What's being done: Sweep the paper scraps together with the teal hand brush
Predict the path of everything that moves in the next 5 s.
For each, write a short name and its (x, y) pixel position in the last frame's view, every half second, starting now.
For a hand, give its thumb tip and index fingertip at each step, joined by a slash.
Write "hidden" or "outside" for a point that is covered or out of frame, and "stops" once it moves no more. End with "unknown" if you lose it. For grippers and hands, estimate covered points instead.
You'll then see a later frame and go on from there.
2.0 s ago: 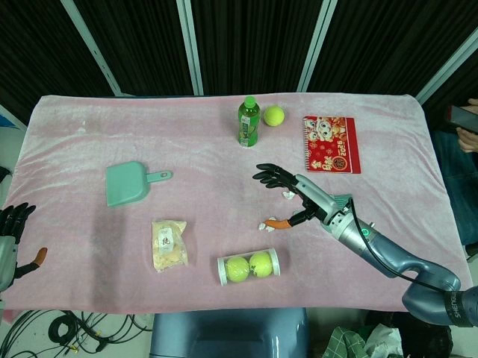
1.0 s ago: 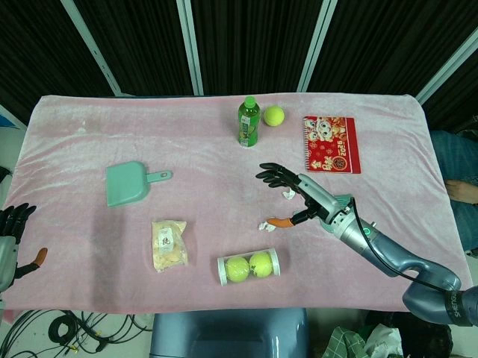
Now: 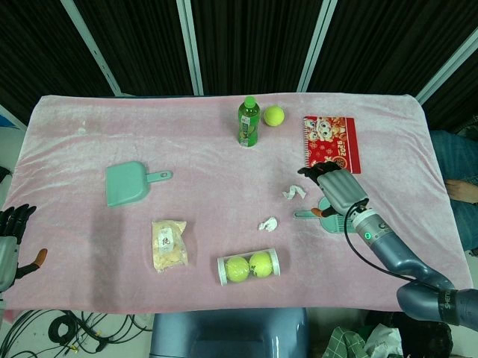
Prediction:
teal hand brush: (331, 214) (331, 214) (331, 214) (331, 214) (331, 214) (331, 214) (330, 214) (325, 216) (305, 217) (289, 218) (271, 219)
right robot hand: (311, 210)/(297, 172) (319, 218)/(315, 191) (312, 218)/(311, 201) (310, 219)/(308, 202) (309, 218)/(308, 205) (308, 218)/(308, 206) (308, 218)/(308, 207) (303, 217)/(303, 208) (285, 216)/(285, 207) (269, 216)/(270, 207) (254, 215)/(254, 206)

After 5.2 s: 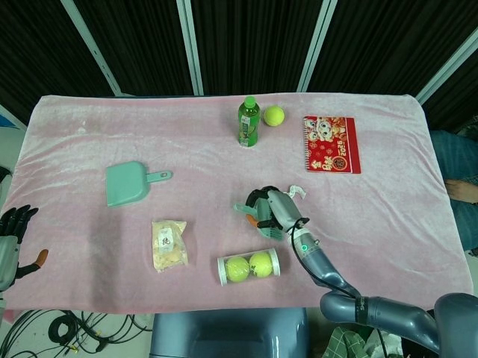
teal hand brush: (263, 219) (243, 207) (282, 188) (303, 188) (292, 190) (276, 193) (255, 199) (261, 201) (274, 206) (255, 217) (248, 215)
crumpled white paper scrap: hidden hidden (246, 219) (246, 219) (246, 219) (246, 219) (246, 219) (246, 219) (246, 219) (239, 218) (227, 219)
twisted white paper scrap: (294, 192) (294, 192) hidden (294, 192) (294, 192) hidden (260, 206) (258, 208) (257, 208) (247, 212) (238, 213)
right robot hand: (247, 215)/(247, 205) (228, 201)/(229, 192) (267, 184)/(268, 175) (288, 183)/(288, 174) (277, 183)/(278, 175) (265, 184)/(265, 177) (252, 183)/(251, 179) (254, 189)/(252, 184) (257, 206)/(256, 197) (244, 211)/(244, 202) (243, 203)/(241, 196)

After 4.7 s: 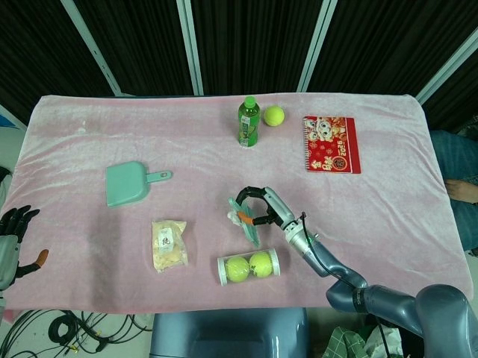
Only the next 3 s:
teal hand brush: (246, 222) (249, 210) (286, 195) (314, 196) (320, 208) stops
crumpled white paper scrap: (234, 218) (223, 219) stops
right robot hand: (238, 212)/(238, 204) (246, 197)/(243, 191) (273, 193)/(272, 185) (294, 200)/(293, 191) (302, 215)/(294, 194) (310, 206)/(302, 168) (348, 230)/(346, 186)

